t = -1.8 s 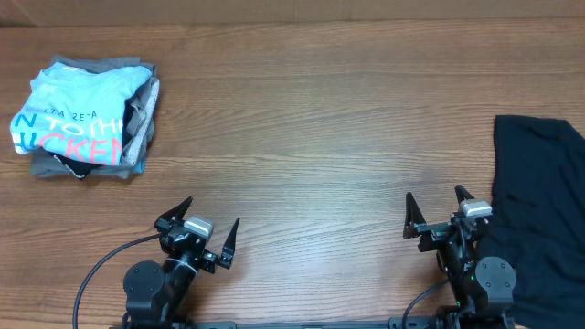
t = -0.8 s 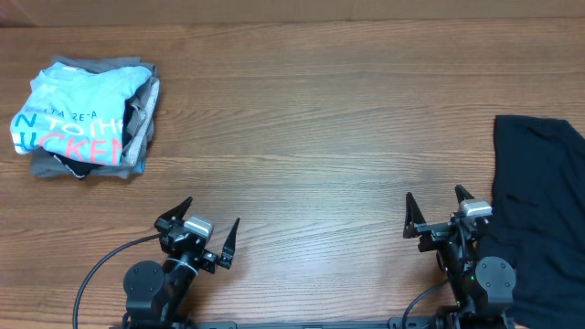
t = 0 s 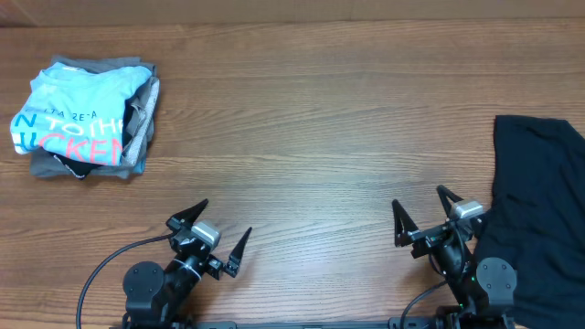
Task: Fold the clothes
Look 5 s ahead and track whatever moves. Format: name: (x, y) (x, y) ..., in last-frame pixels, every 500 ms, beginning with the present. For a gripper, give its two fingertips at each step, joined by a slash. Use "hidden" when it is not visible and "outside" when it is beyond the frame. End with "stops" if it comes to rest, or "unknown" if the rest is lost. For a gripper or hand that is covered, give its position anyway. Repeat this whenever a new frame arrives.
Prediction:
black t-shirt: (565, 225) (565, 225) (565, 225) (565, 225) (565, 225) (558, 222) (457, 176) (410, 165) stops
robot's left gripper: (205, 201)/(247, 226) (170, 178)/(224, 202) (176, 138)/(226, 151) (190, 146)/(235, 155) (190, 137)/(236, 147) (190, 133)/(236, 144) (185, 134)/(232, 144) (173, 123)/(223, 133) (244, 131)/(279, 140) (267, 130)/(279, 132) (269, 132)/(290, 136)
robot's right gripper: (394, 203)/(438, 188) (405, 198)/(448, 185) (408, 122)/(452, 133) (532, 132)/(552, 160) (506, 140)/(523, 163) (494, 149)/(496, 151) (350, 136)/(350, 136) (315, 139)/(333, 136) (381, 116)/(411, 119) (400, 122)/(424, 132) (425, 123)/(448, 137)

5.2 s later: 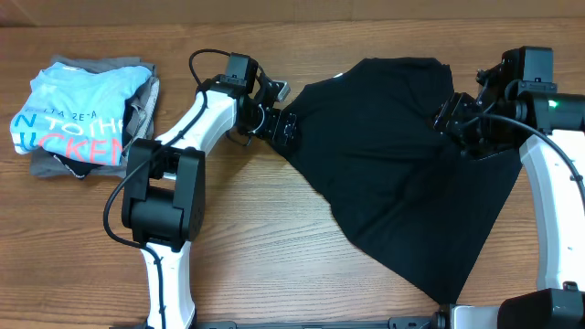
black t-shirt: (409, 164) (395, 164) (331, 169) (331, 169) (331, 169) (366, 175) (364, 175) (354, 176) (313, 181) (320, 183) (333, 184)
robot's left gripper: (267, 129)/(298, 134) (250, 144)/(250, 144) (187, 157)/(187, 157) (191, 150)/(198, 149) (177, 123)/(196, 122) (180, 130)/(202, 128) (242, 164)/(242, 164) (220, 181)/(220, 181) (192, 189)/(192, 189) (211, 155)/(222, 156) (214, 143)/(228, 145)
robot's right gripper: (427, 123)/(450, 138) (439, 128)/(464, 143) (461, 139)/(481, 154) (427, 154)/(446, 167) (432, 175)/(432, 175) (502, 178)/(521, 199) (459, 153)/(472, 169) (456, 145)/(471, 160) (437, 194)/(456, 210) (427, 221)/(428, 221) (480, 216)/(497, 234)

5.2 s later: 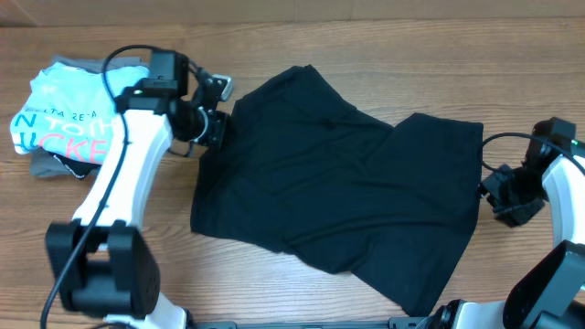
black t-shirt: (340, 185) (333, 185) (321, 187) (318, 185) (334, 181) (336, 181) (332, 179) (309, 178) (320, 178) (341, 179) (337, 179)
robot's left gripper: (225, 133)/(234, 134) (248, 138)/(248, 138) (207, 146)/(208, 146) (224, 131)/(227, 131) (232, 120)/(244, 121) (223, 148)/(223, 148) (215, 161)/(215, 161) (194, 165)/(197, 164) (194, 147)/(208, 146) (231, 134)/(241, 136) (236, 123)/(237, 123)
robot's right gripper: (478, 202)/(496, 219) (446, 168)/(456, 180) (461, 124)/(470, 132) (428, 133)/(428, 133) (473, 157)/(479, 163) (472, 121)/(484, 133) (463, 143)/(476, 155) (438, 169)/(438, 169) (463, 189)/(463, 189) (475, 138)/(483, 149) (427, 143)/(436, 151)

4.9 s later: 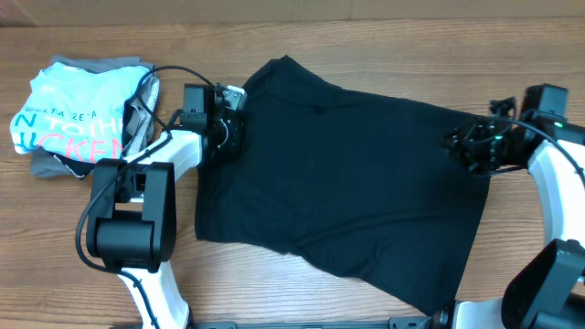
black t-shirt: (341, 179) (319, 175) (296, 170) stops
robot's left gripper: (237, 127)/(241, 128) (184, 128)/(184, 128) (180, 109)/(196, 107) (171, 154)/(195, 151) (176, 183)/(205, 178) (182, 186)/(204, 182) (180, 183)/(200, 180) (190, 187)/(196, 186) (191, 180)/(192, 180) (189, 175)/(189, 175) (181, 150)/(182, 150)
robot's right gripper: (438, 141)/(446, 151) (432, 153)/(443, 162) (427, 190)/(427, 190) (444, 175)/(451, 183) (435, 185)/(445, 195) (434, 183)/(446, 194) (434, 183)/(446, 194) (435, 183)/(446, 194) (435, 183)/(446, 194) (437, 185)/(450, 196) (441, 227)/(456, 242)

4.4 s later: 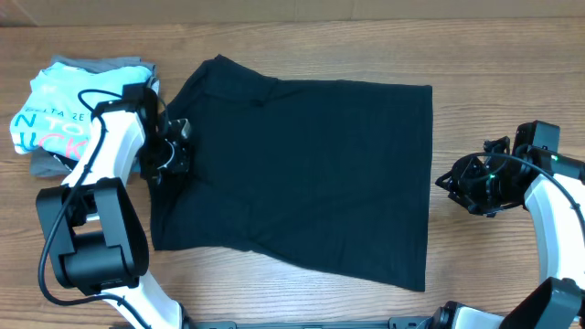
black t-shirt: (296, 170) (296, 169) (296, 167) (296, 167) (295, 166) (294, 158) (292, 148) (292, 143) (292, 141) (292, 141) (299, 144)
robot's left gripper: (189, 178)/(189, 178) (182, 152)/(182, 152) (181, 151)/(181, 151) (181, 150)/(181, 150) (181, 150)/(181, 150) (179, 151)/(179, 151) (178, 137)/(178, 137) (175, 116)/(175, 116) (163, 107)/(183, 109) (153, 140)/(178, 138) (158, 146)/(184, 143)
robot's right gripper: (437, 184)/(449, 195) (445, 217)/(461, 233) (412, 257)/(424, 272) (403, 277)/(416, 291) (407, 287)/(408, 288) (419, 235)/(419, 235) (424, 183)/(424, 183) (423, 171)/(424, 171) (419, 154)/(432, 171) (432, 193)/(447, 212) (428, 206)/(428, 206)

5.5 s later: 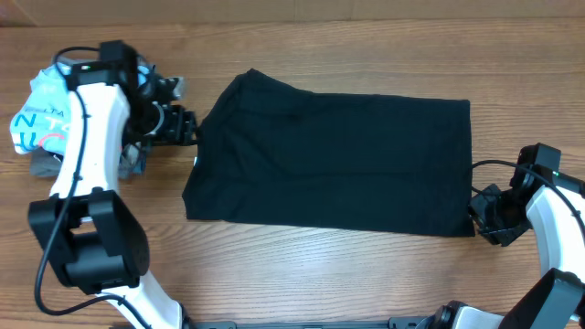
black t-shirt: (330, 158) (330, 158) (330, 158) (330, 158) (330, 158) (330, 158) (324, 164) (307, 184) (300, 192) stops
robot's left gripper: (178, 141)/(203, 139) (248, 111)/(272, 118) (278, 100)/(300, 105) (282, 106)/(297, 112) (254, 89)/(283, 100) (203, 172)/(203, 172) (210, 205)/(211, 205) (167, 239)/(171, 237) (234, 135)/(262, 142) (255, 129)/(275, 135) (259, 139)/(263, 140)
robot's right gripper: (468, 218)/(480, 232) (448, 183)/(459, 195) (446, 180)/(458, 192) (446, 181)/(457, 193) (449, 190)/(462, 205) (449, 226)/(460, 239) (447, 250)/(447, 250) (445, 249)/(453, 259) (450, 178)/(463, 194) stops

